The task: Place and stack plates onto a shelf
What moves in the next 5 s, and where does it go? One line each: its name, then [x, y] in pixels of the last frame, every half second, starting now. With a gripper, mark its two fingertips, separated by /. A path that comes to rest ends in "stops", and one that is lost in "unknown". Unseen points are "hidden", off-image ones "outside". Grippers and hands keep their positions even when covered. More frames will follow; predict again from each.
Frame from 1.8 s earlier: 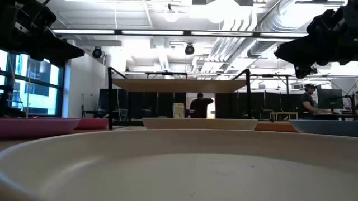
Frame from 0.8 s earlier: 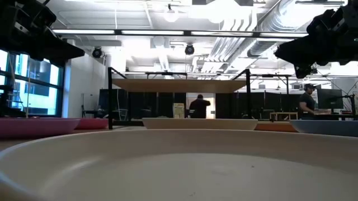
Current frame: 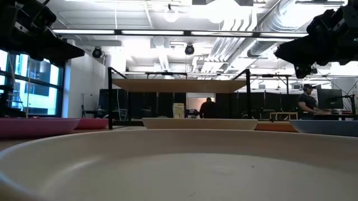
robot's left gripper: [84, 53]/[83, 53] [85, 43]/[85, 43] [85, 38]/[85, 38] [89, 22]/[89, 22] outside outside outside outside outside stops
robot's right gripper: [279, 49]/[275, 55] [279, 49]/[275, 55] [278, 45]/[274, 51] [281, 17]/[277, 26] outside outside/[281, 4] [281, 33]/[281, 34] [288, 72]/[287, 72] [289, 102]/[288, 101] [276, 103]/[276, 103] [270, 114]/[270, 113]

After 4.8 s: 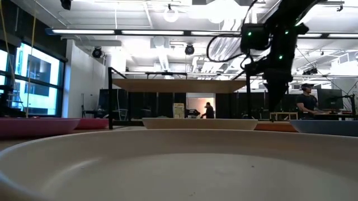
robot's right gripper: [270, 112]/[271, 111] [271, 117]/[271, 116] [288, 117]/[287, 115] [298, 114]/[295, 112] [300, 97]/[300, 96] [284, 78]/[289, 79] [267, 74]/[272, 74] [272, 98]/[276, 98] [272, 105]/[278, 105] [274, 113]/[280, 112] [277, 113]/[281, 112]

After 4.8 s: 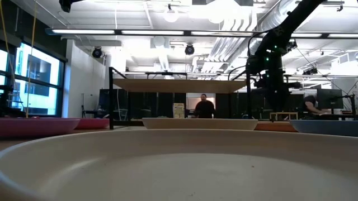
orange plate: [274, 126] [274, 126] [274, 126] [274, 126] [274, 126] [274, 126] [274, 124] [275, 118] [275, 121] [274, 124] [274, 126]
robot's right gripper: [276, 113]/[280, 112] [278, 120]/[281, 119] [279, 120]/[282, 119] [279, 123]/[282, 122] [281, 125]/[284, 123] [282, 127]/[284, 126] [285, 120]/[285, 120] [285, 107]/[285, 107] [281, 107]/[281, 107] [277, 113]/[278, 113] [275, 114]/[279, 113]

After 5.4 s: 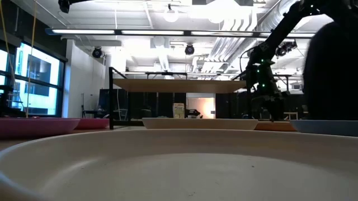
orange plate: [274, 126] [274, 126] [274, 126] [274, 126] [273, 124] [272, 122] [271, 119] [272, 115] [273, 109] [272, 102] [269, 95]
robot's right gripper: [277, 121]/[281, 119] [277, 124]/[281, 122] [279, 126]/[283, 125] [283, 127]/[285, 127] [288, 126]/[288, 126] [286, 120]/[286, 120] [283, 113]/[283, 113] [287, 104]/[287, 104] [284, 93]/[284, 93] [284, 85]/[284, 85] [283, 77]/[283, 77]

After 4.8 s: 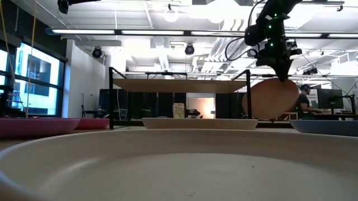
orange plate: [271, 99] [266, 90] [261, 85] [254, 63] [240, 45] [221, 54] [209, 68] [208, 75] [210, 77] [210, 77] [206, 78]
robot's right gripper: [283, 81]/[283, 81] [281, 74]/[281, 74] [279, 73]/[279, 73] [271, 51]/[271, 51] [262, 33]/[262, 33] [238, 48]/[238, 48] [223, 64]/[223, 64] [224, 74]/[224, 74] [223, 77]/[223, 77] [223, 77]/[224, 77] [221, 73]/[223, 74]

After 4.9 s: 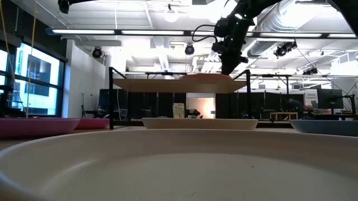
robot's left gripper: outside outside outside outside [99, 33]/[100, 26] [35, 73]/[43, 68] outside outside outside outside outside
robot's right gripper: [222, 76]/[224, 77] [219, 47]/[221, 48] [224, 34]/[225, 35] [217, 25]/[219, 27] [216, 22]/[218, 24] stops

